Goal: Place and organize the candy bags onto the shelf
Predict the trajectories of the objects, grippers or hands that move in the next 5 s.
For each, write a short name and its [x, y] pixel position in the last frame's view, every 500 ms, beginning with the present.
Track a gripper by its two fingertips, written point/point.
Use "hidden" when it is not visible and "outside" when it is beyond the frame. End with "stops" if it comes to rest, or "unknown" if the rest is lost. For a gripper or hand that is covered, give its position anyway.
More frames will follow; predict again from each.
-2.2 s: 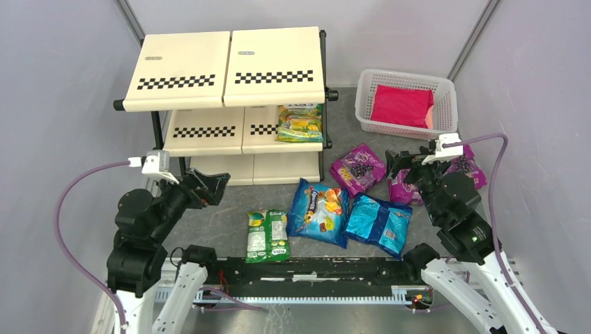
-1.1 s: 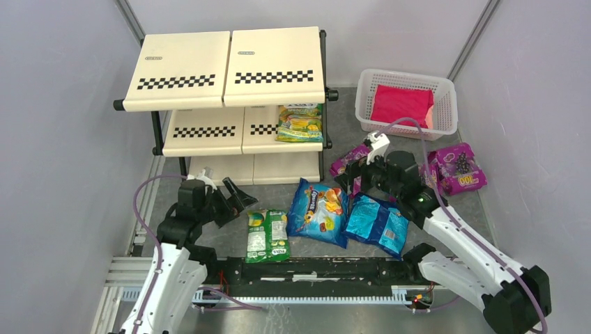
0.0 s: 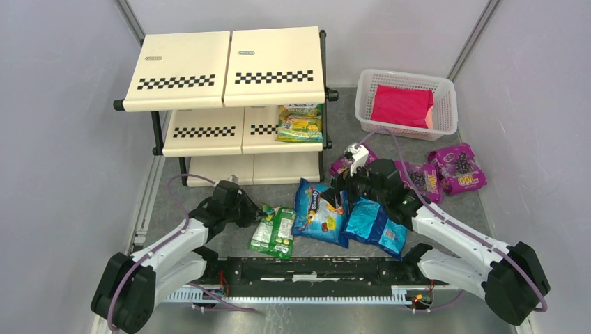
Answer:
green candy bag: [273, 232] [269, 222] [272, 203] [280, 195] [286, 193] [289, 193] [283, 187] [277, 179] [270, 172] [271, 165] [271, 164]
robot's left gripper: [265, 216]/[266, 215] [268, 206]/[268, 206] [269, 190]/[269, 190] [272, 181]/[272, 181] [273, 182]/[273, 182] [276, 180]/[276, 179] [270, 186]/[275, 179] [268, 187]/[270, 183] [273, 181]/[268, 182] [272, 173]/[269, 171] [268, 171]/[268, 170]
robot's right gripper: [321, 194]/[338, 181] [315, 200]/[331, 187] [307, 209]/[317, 197] [295, 210]/[301, 196] [295, 193]/[297, 183] [297, 187]/[297, 184] [305, 187]/[306, 185] [308, 175]/[308, 174] [291, 162]/[290, 162] stops

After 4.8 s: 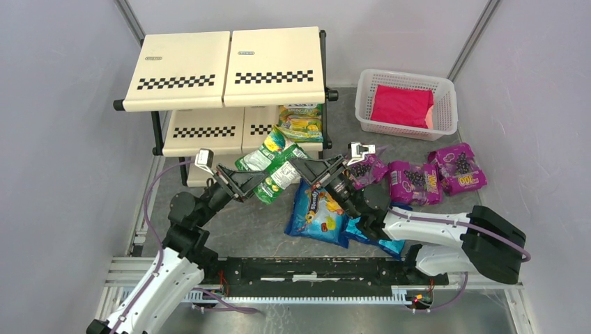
green candy bag: [271, 165] [266, 157] [249, 136] [245, 122] [248, 119] [252, 120] stops
robot's left gripper: [269, 172]/[268, 170] [262, 164]/[261, 162] [247, 140]/[246, 137] [248, 123]/[247, 120] [251, 119]/[251, 116] [251, 137]/[252, 119] [260, 135]/[260, 132] [257, 141]/[260, 126] [250, 170]/[263, 155] [271, 197]/[285, 192] [284, 214]/[298, 209]
robot's right gripper: [290, 158]/[290, 159] [301, 157]/[308, 155] [349, 150]/[361, 148] [374, 148]/[391, 149] [376, 149]/[394, 151] [375, 149]/[392, 151] [374, 150]/[391, 151] [374, 150]/[392, 151] [354, 155]/[377, 153] [331, 195]/[352, 188] [329, 204]/[347, 196]

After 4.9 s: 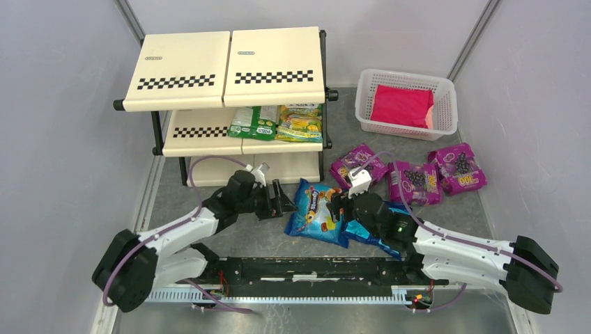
blue Slendy candy bag: [318, 213] [318, 213] [318, 213] [316, 219] stops
robot's left gripper: [283, 213]/[297, 209] [291, 210]/[299, 206] [299, 207]/[299, 207] [297, 223]/[297, 223] [293, 221]/[293, 221] [295, 218]/[295, 218] [295, 216]/[295, 216] [288, 221]/[296, 209] [283, 232]/[296, 216] [299, 223]/[305, 214] [304, 222]/[308, 218]
robot's right gripper: [328, 203]/[347, 194] [333, 209]/[349, 202] [324, 213]/[337, 206] [318, 213]/[331, 204] [319, 229]/[336, 211] [291, 255]/[305, 232] [294, 238]/[302, 229] [305, 234]/[305, 234] [296, 233]/[296, 233] [300, 233]/[300, 233] [301, 232]/[301, 231]

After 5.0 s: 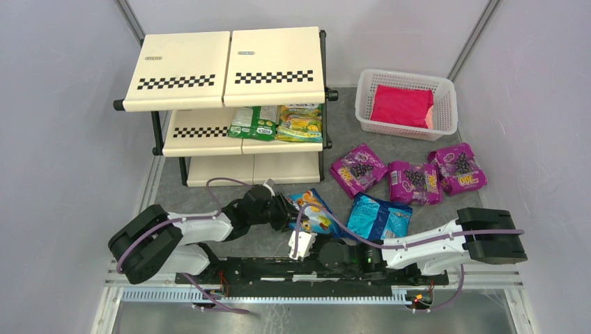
blue Slendy candy bag: [311, 220] [298, 219] [287, 210] [281, 159] [275, 107] [270, 70] [273, 55] [274, 62] [276, 68] [279, 73] [278, 75]
robot's left gripper: [304, 222]/[308, 218] [299, 218]/[301, 214] [285, 208]/[287, 205] [271, 175]/[273, 174] [275, 98]/[278, 97] [266, 60]/[270, 56] [280, 52]/[283, 48] [284, 58]/[289, 46] [276, 67]/[284, 46] [284, 81]/[293, 60] [285, 103]/[289, 90]
robot's right gripper: [300, 233]/[301, 231] [301, 245]/[313, 216] [318, 240]/[332, 211] [322, 233]/[340, 207] [326, 221]/[346, 196] [324, 217]/[345, 193] [316, 217]/[336, 192] [316, 216]/[336, 191] [312, 217]/[332, 192] [309, 213]/[330, 189] [306, 213]/[326, 189]

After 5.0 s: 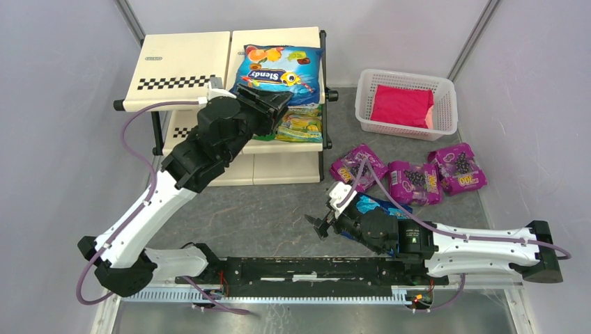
blue Slendy candy bag: [278, 75] [278, 75] [279, 71] [281, 63] [280, 56] stops
blue Slendy candy bag: [378, 224] [378, 224] [378, 224] [378, 224] [378, 224] [378, 224] [378, 224] [378, 224] [378, 224] [377, 222] [357, 216]
robot's left gripper: [286, 105]/[289, 93] [289, 99]/[291, 90] [293, 90]/[293, 90] [295, 76]/[295, 76] [295, 69]/[295, 69] [296, 77]/[302, 57] [276, 123]/[291, 114] [277, 185]/[293, 186] [286, 202]/[301, 202] [276, 196]/[294, 191] [265, 197]/[280, 185]
robot's right gripper: [306, 213]/[326, 189] [305, 213]/[325, 189] [305, 213]/[324, 189] [306, 213]/[326, 189] [307, 212]/[327, 189] [307, 212]/[327, 188] [318, 204]/[341, 183] [344, 195]/[368, 182] [335, 235]/[353, 215] [354, 228]/[360, 222] [336, 219]/[337, 217]

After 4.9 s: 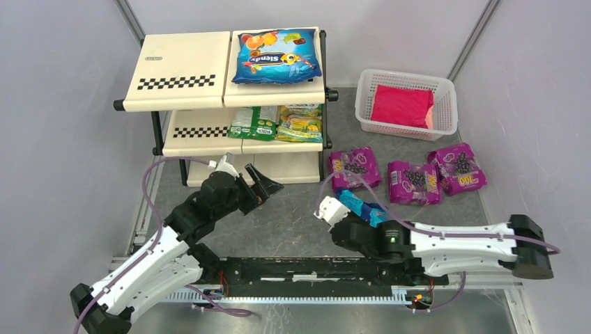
blue Slendy candy bag: [363, 216] [313, 216] [315, 214] [322, 214] [330, 212] [331, 213] [334, 214] [336, 214] [336, 213] [337, 213] [332, 218]
robot's left gripper: [266, 198]/[281, 186] [262, 186]/[279, 174] [264, 182]/[284, 175] [260, 186]/[279, 180] [277, 209]/[296, 202] [290, 217]/[300, 212] [267, 206]/[281, 199] [237, 190]/[252, 181] [232, 194]/[248, 185] [236, 196]/[254, 187] [276, 224]/[289, 212]
robot's right gripper: [342, 220]/[343, 218] [310, 208]/[311, 207] [311, 208]/[312, 207] [315, 203]/[316, 202] [349, 194]/[352, 192] [346, 196]/[365, 185] [300, 235]/[313, 220] [300, 228]/[309, 223] [299, 227]/[306, 224] [302, 224]/[302, 224] [306, 234]/[306, 234]

